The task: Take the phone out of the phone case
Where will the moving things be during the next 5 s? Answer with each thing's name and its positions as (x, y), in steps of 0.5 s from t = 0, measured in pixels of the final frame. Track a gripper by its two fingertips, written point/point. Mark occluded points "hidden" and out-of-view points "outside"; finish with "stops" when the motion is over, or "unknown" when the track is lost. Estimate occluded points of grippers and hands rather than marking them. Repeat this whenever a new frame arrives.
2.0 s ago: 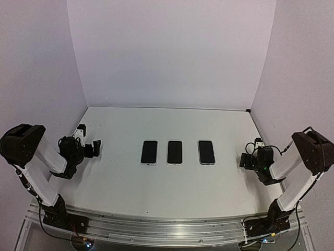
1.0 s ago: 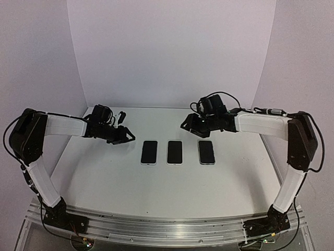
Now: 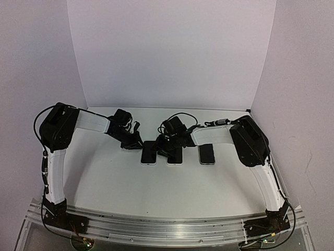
black smartphone: (149, 152) (149, 152) (147, 147) (144, 132) (141, 116) (139, 105) (139, 104) (139, 103) (139, 103) (137, 102) (136, 103)
lavender phone case: (149, 153) (149, 153) (147, 148) (144, 132) (141, 116) (139, 106) (139, 104) (140, 104) (140, 104) (138, 102) (137, 103)
robot's left gripper: (141, 148)/(144, 148) (142, 148)/(143, 148) (142, 148)/(142, 148) (128, 129)/(132, 128) (136, 105)/(134, 108) (136, 103)/(134, 105) (138, 105)/(137, 105) (138, 106)/(138, 106) (138, 105)/(138, 105) (137, 104)/(137, 104) (135, 105)/(134, 105)
robot's right gripper: (152, 149)/(159, 153) (151, 149)/(157, 153) (148, 149)/(148, 150) (150, 140)/(151, 141) (145, 103)/(146, 103) (138, 101)/(139, 100) (138, 99)/(139, 99) (151, 117)/(158, 115) (151, 126)/(153, 124) stops

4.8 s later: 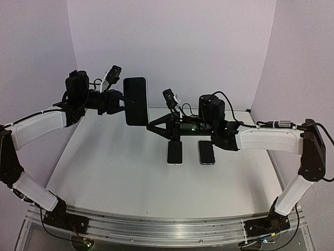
black smartphone: (136, 101) (137, 106) (139, 110) (140, 113) (139, 115) (138, 118) (136, 118) (138, 115) (139, 115) (136, 124) (140, 127)
lavender phone case: (136, 101) (138, 106) (139, 110) (140, 113) (140, 115) (139, 118) (137, 118) (138, 115) (140, 115) (136, 124) (140, 128)
robot's left gripper: (135, 104)/(134, 104) (135, 110)/(134, 110) (138, 115)/(138, 115) (139, 115)/(138, 115) (138, 116)/(137, 116) (136, 119)/(135, 119) (135, 119)/(135, 120) (137, 113)/(137, 113) (139, 116)/(139, 117) (133, 115)/(131, 132) (127, 122)/(128, 141)
robot's right gripper: (149, 126)/(149, 125) (156, 120)/(156, 120) (152, 136)/(159, 124) (149, 141)/(151, 135) (149, 137)/(149, 135) (149, 139)/(150, 137) (153, 138)/(154, 135) (150, 145)/(155, 133) (141, 129)/(145, 126) (139, 132)/(140, 132) (142, 140)/(144, 140)

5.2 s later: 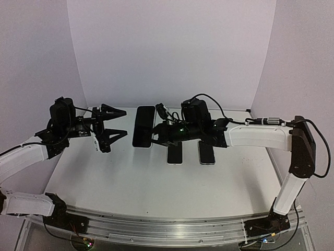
black smartphone: (144, 127) (139, 123) (135, 126) (132, 137) (133, 138) (133, 138) (134, 132) (135, 130) (131, 136) (129, 142) (129, 138)
lavender phone case: (144, 127) (139, 124) (135, 127) (132, 137) (133, 138) (133, 139) (134, 133) (135, 130) (131, 137) (129, 143) (129, 139)
robot's left gripper: (125, 113)/(127, 132) (133, 122)/(132, 136) (133, 126)/(133, 127) (131, 136)/(130, 138) (130, 138)/(130, 140) (130, 139)/(130, 141) (134, 125)/(134, 126) (133, 129)/(133, 129) (130, 137)/(130, 138) (127, 140)/(127, 142) (126, 138)/(126, 139)
robot's right gripper: (144, 138)/(145, 138) (140, 134)/(141, 135) (136, 135)/(138, 137) (154, 122)/(165, 117) (144, 148)/(148, 133) (142, 137)/(143, 133) (147, 117)/(148, 115) (143, 120)/(145, 119) (138, 137)/(142, 133) (135, 146)/(139, 147) (133, 142)/(135, 145)

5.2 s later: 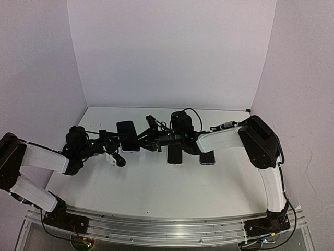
black smartphone: (128, 136) (128, 137) (129, 143) (136, 142) (139, 119) (126, 90) (124, 85) (124, 88) (132, 106) (146, 124) (151, 130)
lavender phone case: (128, 137) (128, 138) (129, 143) (136, 143) (139, 119) (126, 90) (124, 85) (124, 87) (121, 95) (116, 113) (119, 139)
robot's left gripper: (127, 137)/(126, 138) (126, 135)/(126, 136) (133, 148)/(131, 158) (130, 136)/(130, 154) (116, 124)/(121, 128) (127, 110)/(129, 113) (126, 105)/(127, 106) (125, 106)/(125, 106) (112, 110)/(113, 110) (117, 136)/(118, 135) (121, 151)/(121, 151)
robot's right gripper: (133, 141)/(134, 144) (132, 140)/(133, 141) (133, 153)/(134, 153) (144, 150)/(144, 151) (142, 121)/(143, 121) (127, 96)/(127, 97) (125, 92)/(126, 93) (125, 92)/(126, 93) (136, 113)/(136, 114) (152, 137)/(153, 137) (154, 134)/(155, 134)

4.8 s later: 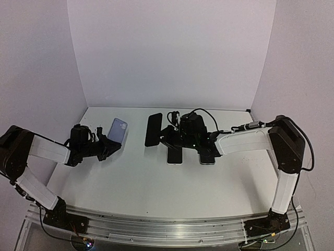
black smartphone: (153, 130) (150, 132) (151, 135) (149, 137) (146, 145) (144, 148) stops
lavender phone case: (116, 133) (122, 146) (126, 150) stops
robot's left gripper: (120, 146)/(120, 145) (126, 157)/(127, 156) (127, 163)/(129, 156) (124, 166)/(127, 158) (112, 151)/(117, 144) (110, 153)/(116, 149) (110, 154)/(116, 149) (110, 153)/(116, 149) (109, 145)/(117, 140) (110, 142)/(118, 138) (111, 142)/(119, 138)
robot's right gripper: (156, 136)/(157, 136) (153, 139)/(153, 140) (154, 140)/(155, 140) (151, 140)/(152, 141) (147, 149)/(148, 150) (145, 150)/(146, 152) (145, 151)/(151, 157) (149, 149)/(159, 155) (167, 141)/(187, 141) (166, 155)/(185, 154) (169, 156)/(181, 155)

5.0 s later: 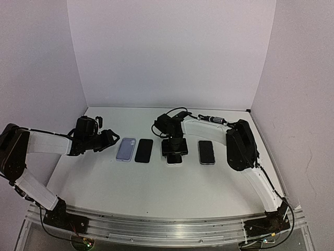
phone in white case: (174, 153) (174, 146) (149, 125) (148, 123) (149, 129) (147, 126) (146, 123) (147, 114) (145, 108) (143, 103) (144, 105)
robot's left gripper: (110, 142)/(119, 138) (127, 131)/(134, 129) (138, 121)/(146, 119) (142, 117)/(143, 117) (145, 122)/(145, 122) (145, 119)/(145, 119) (145, 116)/(145, 115) (145, 114)/(145, 114) (143, 112)/(142, 112) (140, 104)/(140, 103) (142, 103)/(142, 103)
robot's right gripper: (168, 156)/(181, 155) (167, 151)/(181, 149) (142, 131)/(158, 127) (140, 129)/(157, 124) (154, 124)/(167, 122) (150, 129)/(151, 129) (148, 124)/(149, 124) (149, 115)/(149, 115) (150, 113)/(155, 114) (154, 119)/(155, 120) (153, 121)/(153, 121)

